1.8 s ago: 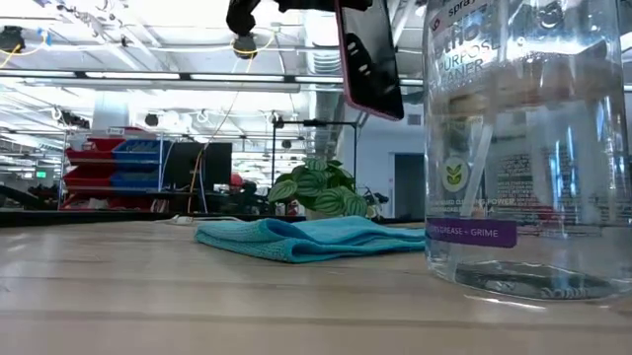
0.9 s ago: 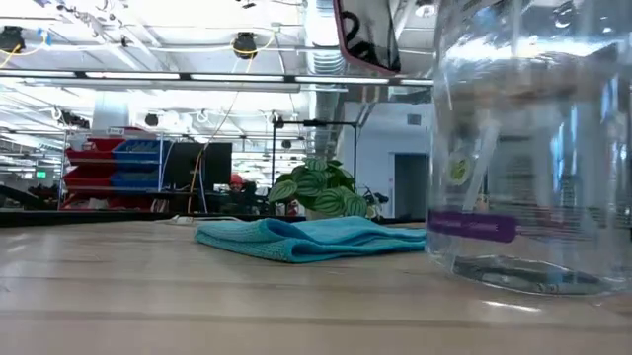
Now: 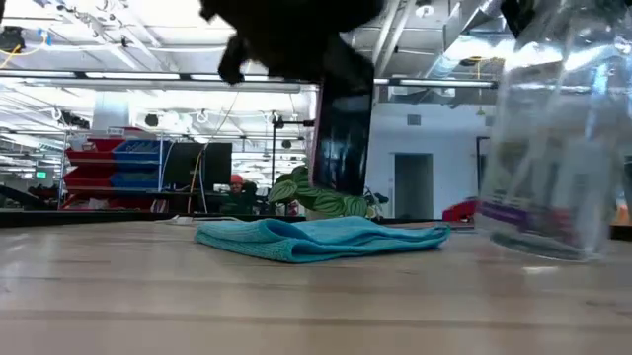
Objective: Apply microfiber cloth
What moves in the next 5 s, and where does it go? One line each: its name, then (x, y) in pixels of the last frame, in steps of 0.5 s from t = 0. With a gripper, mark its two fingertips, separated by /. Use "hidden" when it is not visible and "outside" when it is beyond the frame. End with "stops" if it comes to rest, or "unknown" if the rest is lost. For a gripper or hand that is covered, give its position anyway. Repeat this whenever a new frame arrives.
smartphone with pink case: (343, 126) (338, 150) (337, 150) (337, 151) (330, 155) (319, 163) (311, 165) (304, 164) (301, 164) (304, 164) (315, 167)
clear spray bottle: (561, 101) (569, 106) (554, 113) (538, 120) (526, 127) (516, 134) (511, 135) (511, 134) (506, 137) (509, 143) (509, 143)
left gripper: (366, 87)/(350, 85) (354, 110)/(340, 108) (354, 110)/(339, 108) (353, 110)/(339, 108) (345, 115)/(332, 113) (334, 125)/(320, 123) (321, 130)/(308, 129) (309, 132)/(295, 131) (305, 132)/(291, 132) (309, 133)/(295, 132) (320, 134)/(305, 132)
right gripper: outside (573, 8)/(549, 15) (558, 21)/(531, 26) (543, 33)/(513, 38) outside outside outside (481, 141)/(467, 128) (513, 163)/(500, 144) (565, 161)/(549, 146) (606, 147)/(599, 136)

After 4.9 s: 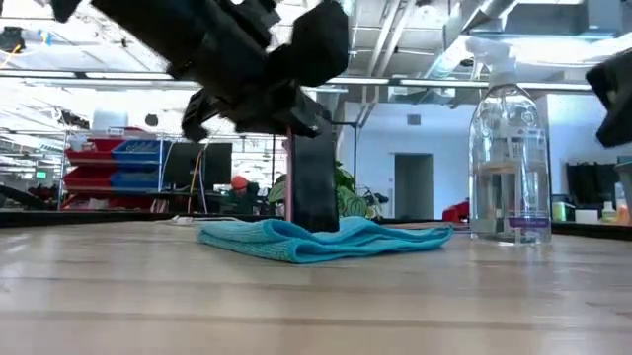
smartphone with pink case: (313, 168) (322, 165) (332, 162) (338, 156) (343, 149) (352, 138) (365, 128) (370, 138) (349, 140) (335, 118) (352, 92)
blue microfiber cloth: (324, 240) (328, 240) (332, 240) (337, 241) (343, 243) stops
left gripper: (317, 135)/(302, 133) (332, 129)/(317, 127) (347, 123)/(332, 121) (356, 112)/(340, 111) (361, 99)/(345, 100) (370, 83)/(354, 86) (385, 72)/(368, 75) (384, 95)/(366, 98) (339, 138)/(314, 146) (307, 145)/(272, 154) (353, 129)/(315, 140)
right gripper: (604, 144)/(597, 133) (612, 158)/(606, 147) (619, 172)/(614, 160) (567, 172)/(572, 153) (476, 163)/(496, 131) (412, 161)/(436, 142) (393, 172)/(404, 186) (382, 188)/(393, 170) (372, 169)/(386, 168) (356, 139)/(372, 147) (369, 110)/(383, 121)

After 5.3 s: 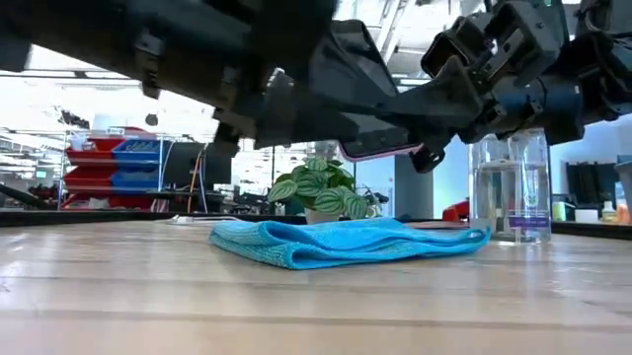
smartphone with pink case: (361, 91) (365, 97) (363, 92) (367, 84) (362, 92) (349, 111) (336, 130) (315, 120) (273, 119) (289, 115) (351, 97)
blue microfiber cloth: (347, 244) (347, 244) (347, 244) (347, 244) (354, 245) (366, 247) (378, 250) (402, 258) (414, 265) (454, 189) (523, 59)
left gripper: (400, 131)/(355, 133) (371, 107)/(346, 118) (374, 128)/(350, 136) (380, 126)/(361, 131) (368, 132)/(352, 136) (351, 147)/(335, 152) (334, 162)/(319, 167) (309, 149)/(293, 155) (267, 147)/(252, 151) (283, 137)/(267, 143) (341, 109)/(324, 118)
right gripper: (377, 108)/(391, 119) (381, 115)/(394, 126) (381, 108)/(394, 121) (385, 103)/(398, 117) (406, 133)/(413, 142) (437, 185)/(434, 186) (467, 237)/(456, 231) (509, 176)/(454, 185) (429, 201)/(373, 202) (414, 163)/(380, 153) (499, 8)/(474, 5)

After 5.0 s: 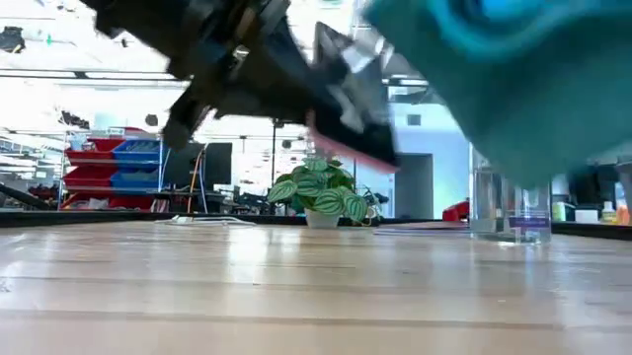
smartphone with pink case: (351, 97) (377, 75) (404, 53) (412, 47) (407, 56) (401, 65) (394, 72) (387, 79) (375, 64) (364, 43) (353, 22)
blue microfiber cloth: (523, 59) (492, 45) (462, 30) (455, 48) (449, 64) (465, 66) (503, 70) (541, 73) (531, 126) (493, 185) (454, 244)
left gripper: (341, 109)/(324, 118) (365, 79)/(351, 90) (390, 48)/(379, 62) (398, 37)/(388, 53) (393, 44)/(382, 60) (385, 50)/(373, 64) (376, 53)/(363, 66) (366, 56)/(353, 68) (350, 41)/(336, 52) (336, 20)/(322, 30) (322, 0)/(308, 8)
right gripper: (499, 8)/(474, 5) outside outside (434, 15)/(425, 22) (423, 9)/(412, 16) (439, 7)/(426, 12) (480, 11)/(463, 12) (520, 14)/(501, 12) (533, 43)/(526, 30) (499, 76)/(508, 51) (464, 108)/(491, 71)

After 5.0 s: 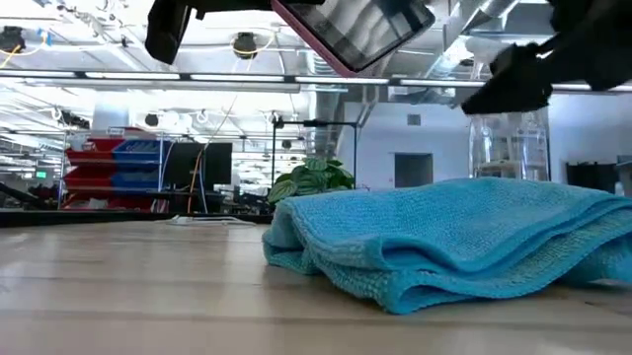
smartphone with pink case: (353, 22) (400, 8) (410, 10) (429, 62) (447, 113) (513, 78) (562, 35) (566, 47) (545, 87) (524, 127) (508, 147)
blue microfiber cloth: (454, 244) (454, 244) (454, 244) (464, 253) (474, 262) (491, 263) (496, 264) (496, 269) (495, 270) stops
left gripper: (322, 0)/(308, 8) outside outside outside (407, 22)/(385, 51) (389, 76)/(357, 92) (406, 303)/(352, 250) (471, 176)/(438, 158) (488, 137)/(457, 121) (505, 98)/(476, 84) (502, 71)/(476, 64)
right gripper: (464, 108)/(491, 71) (464, 2)/(448, 20) (434, 0)/(439, 5) (442, 39)/(439, 35) (449, 79)/(439, 64) (474, 47)/(474, 30) outside outside outside (509, 81)/(499, 65) (537, 92)/(501, 75)

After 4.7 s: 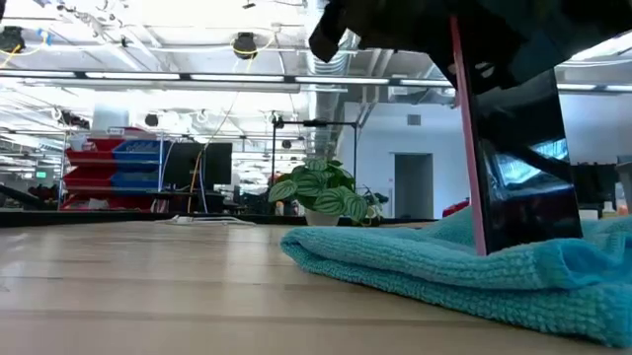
smartphone with pink case: (515, 143) (503, 150) (472, 154) (427, 155) (415, 161) (411, 168) (410, 170) (411, 170) (410, 171) (406, 172) (387, 159)
blue microfiber cloth: (494, 273) (491, 272) (476, 270) (454, 267) (440, 262) (429, 256) (424, 239) (421, 220) (418, 233) (410, 244) (398, 222)
left gripper: (512, 83)/(484, 69) (496, 63)/(471, 61) (460, 61)/(437, 64) (410, 72)/(390, 76) (399, 85)/(379, 89) (397, 98)/(377, 104) (398, 102)/(377, 108) (399, 104)/(378, 109) (398, 106)/(376, 111) (399, 106)/(376, 113) (388, 100)/(366, 104)
right gripper: (509, 81)/(499, 65) (557, 99)/(502, 82) (591, 153)/(532, 138) (617, 229)/(579, 220) (563, 228)/(543, 217) (489, 206)/(485, 192) (500, 224)/(494, 204) (533, 251)/(518, 224) (529, 236)/(515, 214) (492, 198)/(491, 180) (486, 176)/(486, 157)

